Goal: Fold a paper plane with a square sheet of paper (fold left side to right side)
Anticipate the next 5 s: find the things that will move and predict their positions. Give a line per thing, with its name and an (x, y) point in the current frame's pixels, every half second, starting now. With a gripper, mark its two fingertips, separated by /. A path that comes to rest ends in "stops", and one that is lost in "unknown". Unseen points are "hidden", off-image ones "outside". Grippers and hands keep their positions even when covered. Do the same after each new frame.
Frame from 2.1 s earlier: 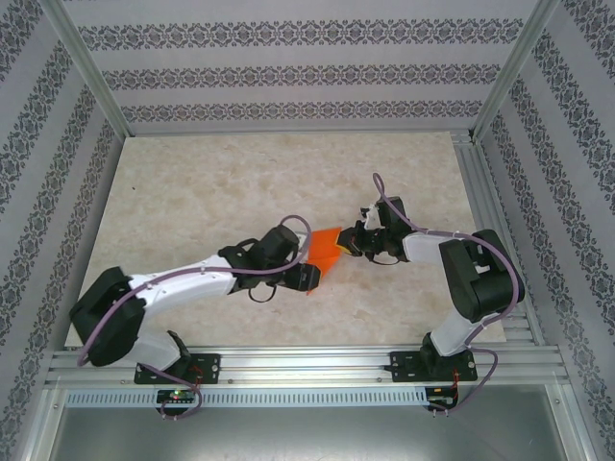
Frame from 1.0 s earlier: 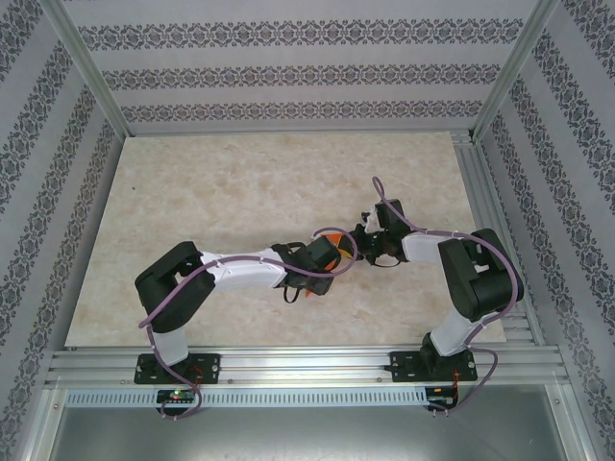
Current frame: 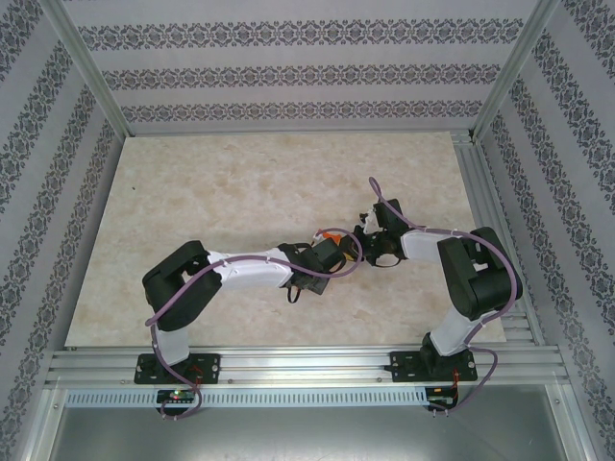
orange paper sheet: (322, 256) (322, 256) (322, 255) (328, 251) (337, 252) (341, 254) (343, 253) (345, 253) (343, 250) stops
robot's left gripper: (306, 272)/(319, 279) (300, 273)/(312, 280) (300, 273)/(308, 278) (307, 271)/(308, 272) (321, 276)/(322, 277) (322, 279)/(322, 279) (329, 283)/(330, 283) (334, 280)/(334, 280) (339, 278)/(340, 278) stops
robot's right gripper: (335, 251)/(336, 252) (335, 251)/(336, 252) (335, 251)/(335, 252) (340, 238)/(349, 246) (351, 245)/(363, 256) (355, 250)/(365, 258) (352, 257)/(361, 263) (346, 257)/(353, 262) (344, 256)/(350, 261) (342, 255)/(348, 260) (338, 253)/(344, 258)

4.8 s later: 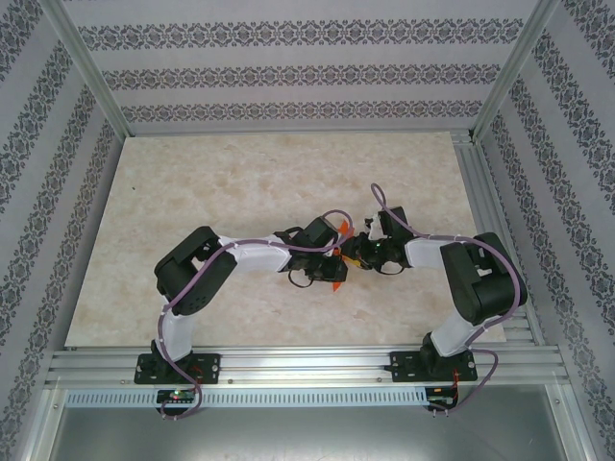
robot's left gripper: (339, 277)/(343, 277) (331, 269)/(341, 269) (319, 253)/(329, 252) (328, 249)/(335, 248) (335, 244)/(336, 243) (335, 243)/(336, 243) (331, 240)/(332, 240) (334, 239)/(335, 239) stops
robot's right gripper: (339, 253)/(345, 258) (338, 253)/(344, 258) (338, 253)/(344, 258) (338, 253)/(344, 257) (338, 253)/(344, 258) (338, 253)/(344, 258) (337, 253)/(344, 258) (340, 252)/(346, 257) (358, 227)/(358, 228) stops

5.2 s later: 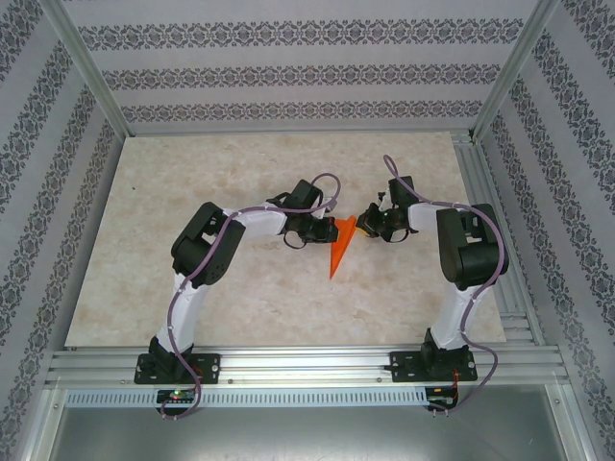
robot's left gripper: (335, 239)/(336, 239) (336, 239)/(336, 239) (336, 239)/(336, 239) (336, 239)/(336, 239) (335, 238)/(336, 238) (335, 237)/(336, 237) (335, 236)/(335, 236) (312, 236)/(319, 236) (336, 250)/(342, 250) (339, 262)/(345, 262) (336, 265)/(342, 265)
robot's right gripper: (355, 228)/(355, 228) (355, 227)/(355, 228) (355, 228)/(357, 229) (342, 238)/(344, 239) stops

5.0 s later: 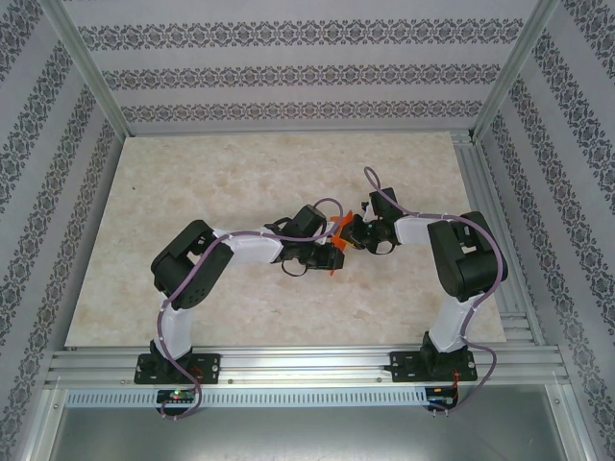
robot's left gripper: (336, 265)/(342, 265) (335, 268)/(341, 268) (338, 270)/(344, 270) (344, 283)/(350, 284) (338, 281)/(345, 281) (341, 266)/(347, 266) stops

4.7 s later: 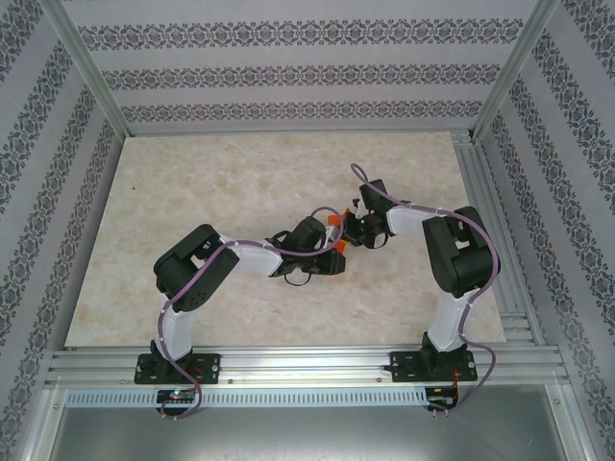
robot's left gripper: (339, 267)/(343, 267) (339, 267)/(343, 267) (326, 271)/(332, 271) (324, 259)/(330, 258) (332, 269)/(338, 268) (330, 272)/(335, 272) (330, 272)/(335, 272) (329, 273)/(335, 272) (329, 273)/(335, 273) (329, 273)/(335, 272) (330, 266)/(335, 266)
robot's right gripper: (338, 238)/(340, 239) (342, 231)/(344, 232) (345, 226)/(347, 227) (332, 246)/(335, 247) (332, 246)/(334, 247) (333, 244)/(335, 245) (333, 234)/(335, 235) (336, 242)/(338, 243) (339, 237)/(341, 238) stops

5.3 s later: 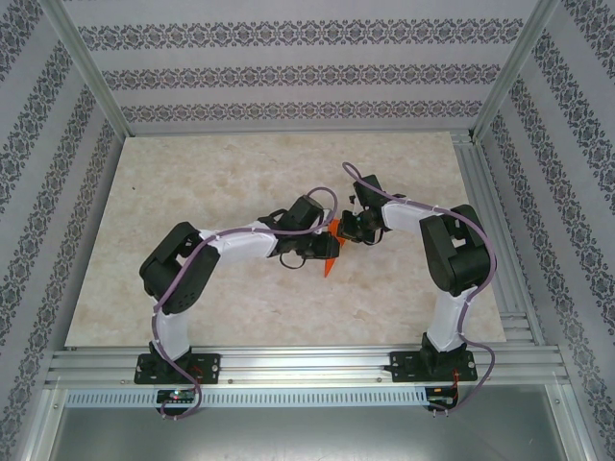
robot's right gripper: (339, 236)/(341, 237) (339, 236)/(340, 237) (339, 236)/(341, 236) (341, 233)/(343, 233) (345, 231)/(347, 231) (348, 228)/(350, 228) (354, 219)/(356, 220) (365, 208)/(367, 209) (340, 220)/(343, 221) (341, 226)/(343, 227) (341, 226)/(343, 227)

